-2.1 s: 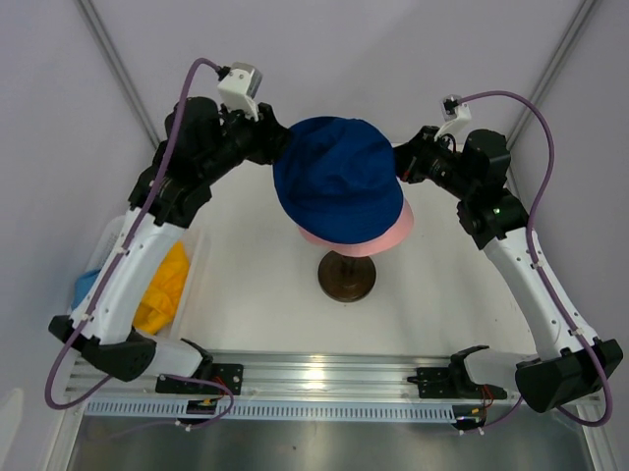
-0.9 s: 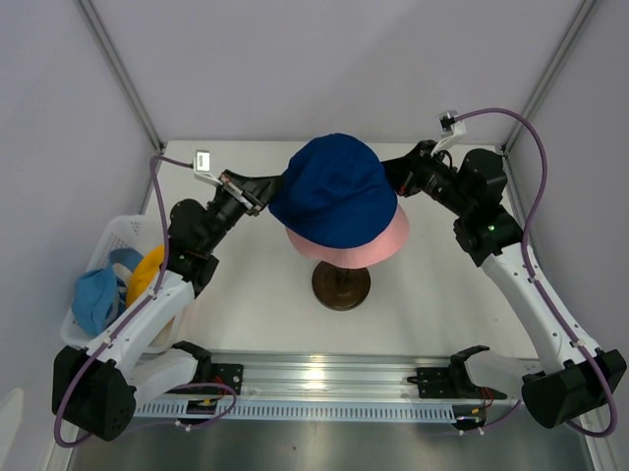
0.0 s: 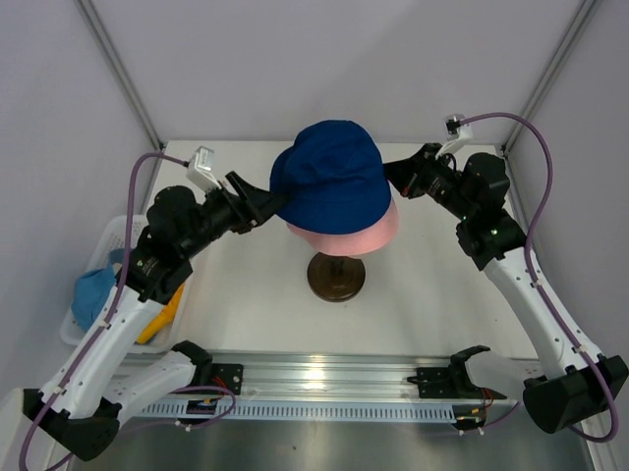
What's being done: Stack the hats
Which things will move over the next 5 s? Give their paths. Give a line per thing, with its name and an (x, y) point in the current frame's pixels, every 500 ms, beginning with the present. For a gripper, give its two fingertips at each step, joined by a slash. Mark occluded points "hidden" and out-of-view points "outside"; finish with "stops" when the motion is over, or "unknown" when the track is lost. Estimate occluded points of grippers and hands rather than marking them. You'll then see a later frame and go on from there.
dark blue bucket hat: (331, 180) (332, 176) (324, 181) (330, 185) (342, 187) (338, 184) (336, 180) (337, 179) (337, 180) (331, 179) (327, 177)
pink bucket hat: (340, 201) (341, 198) (336, 201) (339, 203) (349, 202) (347, 195) (343, 192) (343, 192) (343, 192) (339, 192) (335, 189)
robot's left gripper: (273, 202)/(286, 196) (276, 194)/(289, 185) (279, 186)/(279, 186) (276, 190)/(276, 190) (306, 215)/(307, 215) (298, 228)/(311, 223) (220, 169)/(240, 158) (263, 180)/(284, 174) (264, 186)/(278, 181) (274, 186)/(274, 186) (269, 189)/(269, 189)
robot's right gripper: (383, 165)/(383, 165) (385, 167)/(385, 167) (384, 169)/(384, 169) (379, 175)/(379, 175) (384, 165)/(384, 165) (366, 144)/(366, 144) (371, 139)/(391, 139) (402, 144)/(429, 148) (384, 160)/(399, 165) (389, 171)/(389, 171) (395, 174)/(397, 174)

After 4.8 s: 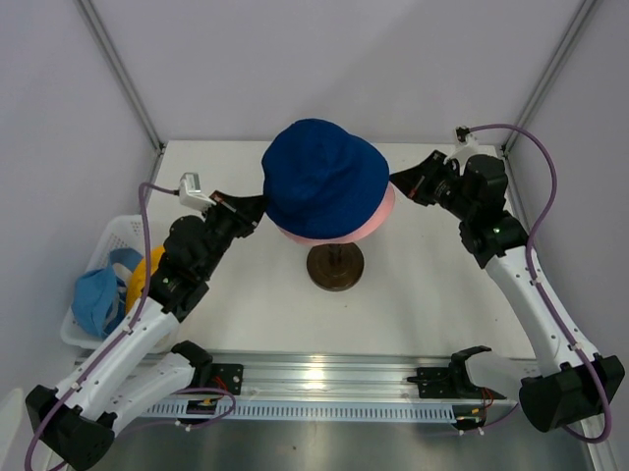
dark blue bucket hat: (324, 179) (330, 176) (331, 176) (331, 177) (329, 182) (330, 184) (335, 180) (339, 180) (342, 182) stops
robot's left gripper: (267, 195)/(267, 195) (273, 185)/(273, 185) (275, 182)/(275, 182) (275, 181)/(275, 181) (276, 193)/(276, 193) (273, 204)/(274, 204) (245, 168)/(253, 165) (268, 170)/(284, 165) (276, 167)/(294, 161) (287, 130)/(307, 126) (269, 175)/(291, 171)
robot's right gripper: (390, 176)/(390, 176) (402, 160)/(411, 164) (390, 148)/(397, 155) (382, 154)/(388, 159) (386, 171)/(386, 171) (386, 172)/(386, 172) (384, 158)/(384, 158) (381, 168)/(381, 168) (385, 172)/(385, 172) (405, 192)/(405, 192) (426, 190)/(443, 196)

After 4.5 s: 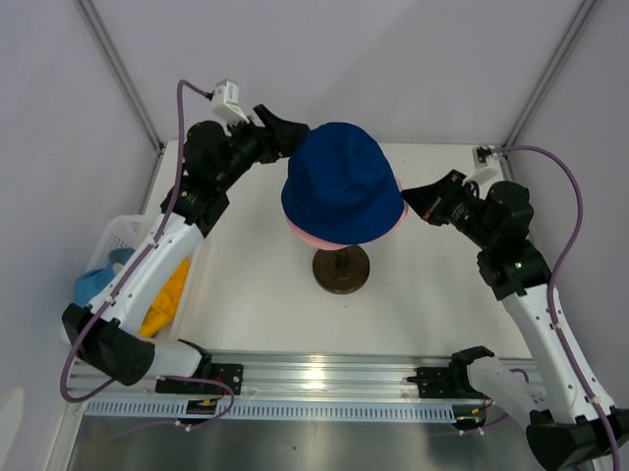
robot's left gripper: (286, 132)/(306, 127) (273, 173)/(294, 169) (254, 204)/(266, 193) (274, 202)/(278, 191) (291, 194)/(291, 190) (296, 188)/(296, 188) (296, 191)/(296, 191) (293, 197)/(300, 191) (201, 208)/(220, 186) (158, 294)/(167, 259) (117, 303)/(116, 264)
robot's right gripper: (403, 191)/(403, 191) (427, 192)/(443, 197) (408, 169)/(422, 176) (388, 158)/(402, 163) (386, 156)/(400, 161) (386, 159)/(399, 164) (390, 167)/(402, 171) (411, 168)/(440, 182) (433, 195)/(461, 211) (422, 211)/(448, 226) (414, 201)/(439, 215)

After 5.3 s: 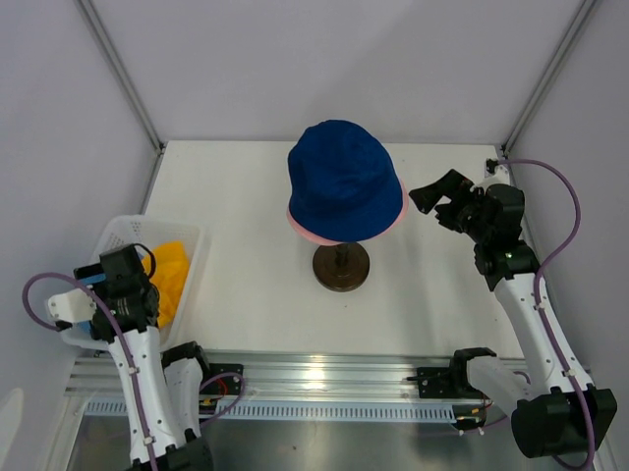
dark blue bucket hat: (343, 184) (343, 184) (343, 184) (343, 184) (343, 184) (343, 184) (343, 184) (343, 184) (342, 185) (335, 193) (331, 196)
pink bucket hat: (347, 189) (347, 189) (347, 189) (347, 189) (347, 189) (347, 189) (347, 189) (347, 189) (346, 191) (337, 198) (333, 202)
dark wooden hat stand: (341, 253) (341, 253) (341, 253) (341, 253) (341, 253) (341, 253) (341, 253) (341, 253) (340, 254) (333, 259) (329, 262)
light blue bucket hat: (106, 292) (106, 292) (105, 290) (110, 276) (108, 182) (198, 88) (307, 49) (351, 103) (341, 104) (329, 129) (328, 140)
robot's left gripper: (120, 309)/(110, 271) (127, 309)/(106, 280) (119, 307)/(102, 292) (95, 289)/(95, 289) (99, 169)/(99, 169) (170, 38)/(170, 38) outside (341, 73)/(341, 73) (323, 111)/(323, 111) (299, 154)/(299, 154) (314, 154)/(314, 154)
robot's right gripper: (412, 192)/(436, 206) (410, 187)/(434, 201) (411, 168)/(435, 181) (407, 168)/(432, 181) (419, 163)/(446, 175) (430, 164)/(458, 178) (434, 163)/(462, 177) (439, 164)/(468, 178) (437, 165)/(464, 179) (430, 161)/(450, 178) (424, 132)/(423, 150)

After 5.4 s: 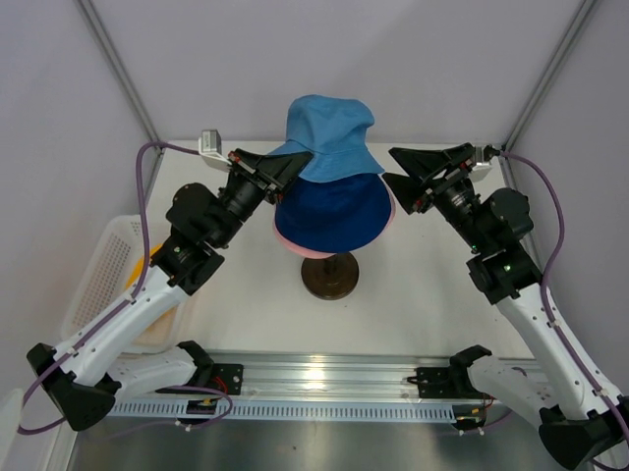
light blue bucket hat: (328, 138) (327, 138) (327, 137) (324, 126) (313, 135) (319, 162) (323, 183) (327, 190) (329, 189) stops
robot's left gripper: (310, 153)/(310, 153) (307, 152)/(307, 152) (309, 150)/(309, 150) (307, 141)/(307, 141) (281, 171)/(281, 171) (294, 203)/(294, 203) (301, 231)/(301, 231) (284, 245)/(289, 242) (234, 209)/(242, 201) (263, 206)/(267, 196) (275, 197)/(275, 197)
robot's right gripper: (392, 149)/(385, 172) (386, 153)/(380, 178) (385, 150)/(381, 164) (373, 139)/(373, 139) (366, 135)/(366, 135) (372, 165)/(372, 165) (377, 192)/(377, 192) (385, 199)/(385, 199) (382, 189)/(385, 191) (388, 183)/(393, 187) (386, 165)/(393, 171)

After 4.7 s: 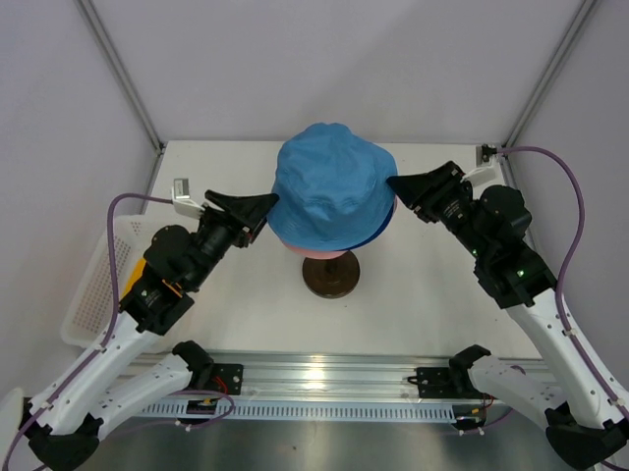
light blue bucket hat: (331, 187) (330, 184) (329, 183) (329, 182) (328, 176) (326, 176) (325, 176) (326, 177) (330, 182) stops
robot's left gripper: (272, 205)/(275, 194) (276, 195)/(276, 195) (274, 195)/(274, 195) (267, 187)/(267, 187) (273, 178)/(273, 178) (273, 178)/(273, 178) (273, 177)/(273, 177) (264, 171)/(264, 171) (274, 184)/(274, 184) (280, 190)/(280, 190) (283, 190)/(283, 190)
robot's right gripper: (390, 178)/(396, 183) (383, 163)/(390, 169) (390, 161)/(390, 161) (412, 148)/(421, 158) (391, 137)/(400, 148) (370, 136)/(377, 143) (379, 150)/(380, 151) (384, 154)/(384, 154) (384, 170)/(384, 170) stops

